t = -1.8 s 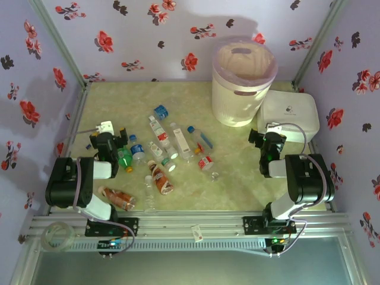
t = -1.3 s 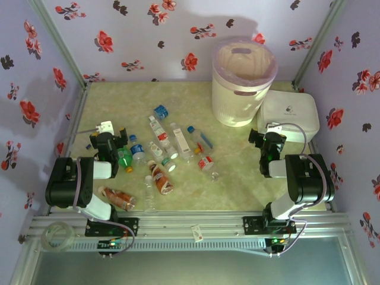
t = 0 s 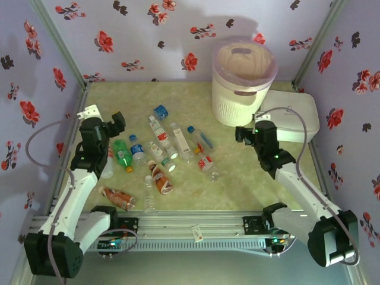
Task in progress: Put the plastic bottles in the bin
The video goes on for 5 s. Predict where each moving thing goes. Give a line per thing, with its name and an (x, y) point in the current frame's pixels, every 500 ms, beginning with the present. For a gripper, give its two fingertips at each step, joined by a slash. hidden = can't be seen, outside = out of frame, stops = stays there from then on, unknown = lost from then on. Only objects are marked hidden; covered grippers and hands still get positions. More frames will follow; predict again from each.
clear bottle with blue cap and striped label: (201, 140) (201, 140) (201, 140) (201, 140) (200, 132) (213, 109) (234, 78) (252, 61) (248, 67) hidden hidden
robot's left gripper: (93, 122)/(116, 114) (124, 138)/(144, 131) (131, 140)/(149, 132) (131, 142)/(150, 134) (131, 142)/(150, 134) (134, 145)/(152, 136) (133, 144)/(151, 135) (122, 148)/(141, 139) (102, 155)/(121, 142) (90, 164)/(110, 150) (91, 166)/(111, 153)
robot's right gripper: (242, 127)/(264, 128) (202, 141)/(219, 133) (196, 140)/(211, 133) (197, 145)/(210, 139) (200, 142)/(210, 137) (197, 118)/(207, 112) (228, 67)/(241, 63) (249, 67)/(261, 66) (243, 74)/(255, 73) (240, 80)/(254, 79) (239, 80)/(256, 78)

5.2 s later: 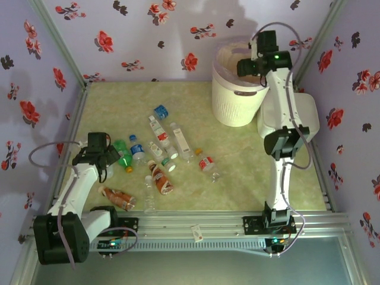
translucent white bottle with red cap: (107, 159) (105, 156) (103, 152) (102, 148) (133, 136) (164, 124) (171, 119) (173, 134) (177, 159) (188, 166) (196, 167)
robot's left gripper: (92, 168)/(110, 155) (97, 170)/(111, 158) (103, 167)/(113, 159) (101, 156)/(108, 150) (123, 130)/(129, 126) (167, 127)/(172, 127) (171, 127)/(175, 128) (166, 125)/(181, 128) (159, 129)/(176, 129) (144, 144)/(161, 140) (128, 144)/(146, 136)
robot's right gripper: (242, 70)/(259, 69) (241, 65)/(261, 63) (234, 99)/(252, 99) (228, 102)/(244, 102) (188, 108)/(202, 107) (170, 107)/(183, 110) (166, 110)/(175, 112) (167, 105)/(176, 107) (181, 109)/(191, 108) (197, 154)/(208, 151) (192, 177)/(204, 169)

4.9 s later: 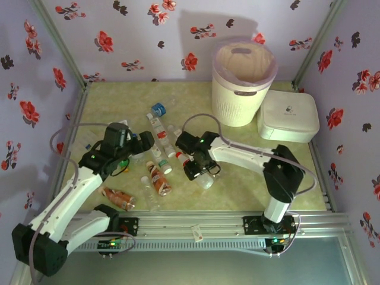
translucent white bottle with red cap: (196, 171) (198, 152) (200, 132) (210, 106) (248, 49) (246, 63) (244, 71) hidden hidden hidden hidden
brown coffee bottle: (118, 198) (118, 198) (118, 198) (118, 198) (118, 198) (118, 198) (118, 198) (118, 198) (118, 198) (122, 194) (126, 185)
robot's left gripper: (132, 144)/(150, 137) (123, 147)/(141, 139) (123, 148)/(140, 140) (124, 148)/(141, 139) (123, 152)/(140, 143) (117, 158)/(135, 148) (106, 178)/(126, 167) (109, 189)/(129, 176) (111, 198)/(130, 182) (118, 201)/(134, 187) (124, 193)/(134, 184)
robot's right gripper: (193, 175)/(205, 168) (190, 177)/(200, 170) (191, 173)/(200, 167) (209, 110)/(220, 105) (244, 59)/(256, 57) (244, 71)/(254, 69) (240, 82)/(250, 81) (237, 78)/(254, 76) (241, 61)/(262, 59) (241, 64)/(262, 61) (241, 67)/(261, 63)

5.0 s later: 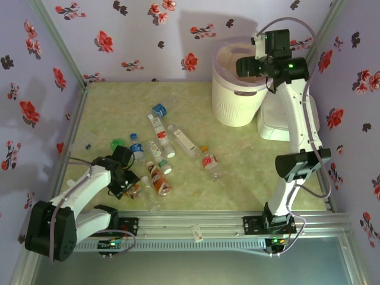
brown coffee bottle: (126, 185) (125, 173) (140, 128) (176, 114) (185, 115) (186, 115) (196, 99) (222, 70) (238, 61) (245, 66) hidden
robot's left gripper: (124, 193)/(134, 184) (121, 180)/(130, 171) (137, 134)/(148, 129) (175, 119)/(183, 122) (183, 120)/(190, 125) (185, 120)/(192, 124) (179, 117)/(192, 127) (157, 127)/(174, 132) (119, 150)/(140, 146) (113, 157)/(134, 152) (112, 161)/(133, 156)
robot's right gripper: (241, 66)/(261, 63) (234, 70)/(254, 67) (206, 97)/(223, 94) (191, 106)/(203, 107) (181, 105)/(190, 107) (181, 103)/(187, 104) (189, 93)/(195, 94) (223, 47)/(230, 48) (243, 46)/(251, 48) (239, 63)/(247, 65) (237, 75)/(245, 75)

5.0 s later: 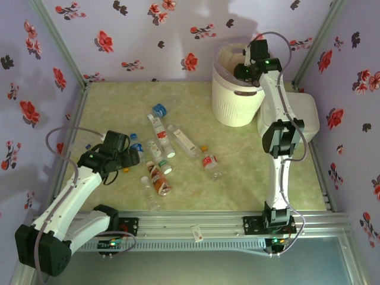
green bottle with yellow cap: (122, 154) (122, 154) (122, 154) (122, 154) (122, 154) (121, 154) (132, 147) (149, 134) (167, 121) (175, 115) (177, 114)
robot's left gripper: (112, 161)/(133, 156) (112, 164)/(132, 159) (110, 167)/(129, 160) (109, 166)/(125, 157) (112, 163)/(128, 154) (114, 162)/(128, 155) (114, 158)/(125, 152) (134, 130)/(146, 126) (170, 121)/(178, 122) (174, 119)/(182, 121) (175, 118)/(183, 120)
robot's right gripper: (237, 75)/(245, 76) (235, 84)/(246, 84) (238, 72)/(253, 73) (250, 55)/(268, 56) (248, 71)/(266, 71) (247, 74)/(265, 75) (249, 74)/(266, 74) (208, 91)/(224, 86) (187, 100)/(199, 99) (174, 100)/(185, 101) (173, 100)/(180, 102)

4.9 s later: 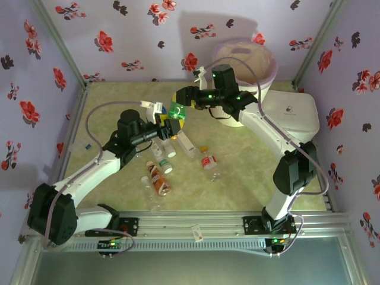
green bottle with yellow cap: (177, 115) (178, 110) (216, 70) (238, 64) (250, 66) (248, 76) (247, 81) hidden hidden hidden hidden
robot's left gripper: (175, 118)/(183, 120) (171, 118)/(184, 122) (145, 128)/(161, 128) (125, 155)/(143, 149) (124, 163)/(142, 156) (124, 165)/(142, 157) (124, 165)/(142, 157) (122, 163)/(140, 154) (124, 160)/(140, 148) (128, 161)/(142, 149) (132, 159)/(142, 149)
robot's right gripper: (173, 100)/(180, 102) (174, 95)/(182, 97) (211, 56)/(222, 56) (247, 40)/(260, 43) (245, 53)/(257, 56) (241, 70)/(252, 72) (239, 78)/(252, 78) (238, 72)/(255, 72) (243, 60)/(265, 58) (235, 76)/(255, 75) (233, 84)/(253, 82)

